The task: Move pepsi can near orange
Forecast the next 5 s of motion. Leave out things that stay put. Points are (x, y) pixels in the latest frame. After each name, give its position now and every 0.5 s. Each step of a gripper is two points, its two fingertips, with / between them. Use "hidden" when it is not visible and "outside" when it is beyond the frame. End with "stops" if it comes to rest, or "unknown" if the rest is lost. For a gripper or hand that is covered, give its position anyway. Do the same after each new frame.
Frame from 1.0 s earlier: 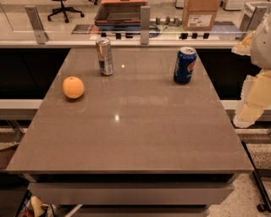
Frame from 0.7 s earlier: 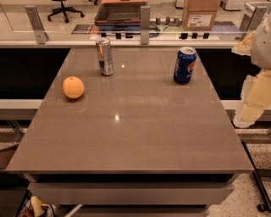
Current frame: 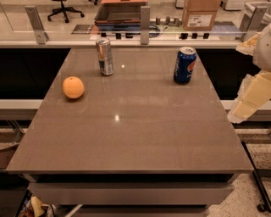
robot gripper: (232, 119)/(237, 49) (219, 105)/(236, 44) (205, 91)/(231, 40) (194, 86)/(222, 44) (187, 82)/(217, 46) (183, 78)/(213, 47) (178, 73)/(208, 46) (176, 71)/(203, 46) (173, 71)/(198, 47) (172, 67)/(190, 49) (173, 64)/(181, 53)

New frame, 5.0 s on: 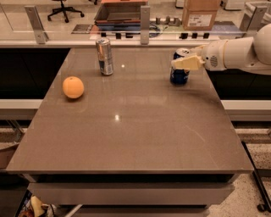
blue Pepsi can: (181, 67) (180, 67) (175, 66) (169, 64) (163, 63) (146, 69) (129, 75) (117, 77) (109, 81) (102, 85) (98, 85)
robot gripper: (173, 64)/(181, 53) (172, 64)/(180, 53) (167, 63)/(175, 52) (160, 62)/(169, 50) (153, 61)/(163, 48) (135, 68)/(144, 54) (116, 75)/(125, 60) (105, 78)/(114, 62) (98, 81)/(106, 65) (91, 84)/(100, 69) (88, 85)/(96, 70)

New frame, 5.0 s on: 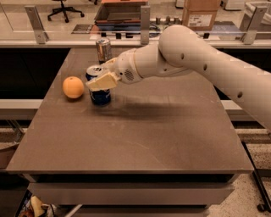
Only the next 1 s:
robot gripper: (88, 85)/(96, 70) (87, 92)/(100, 65) (86, 98)/(105, 60)

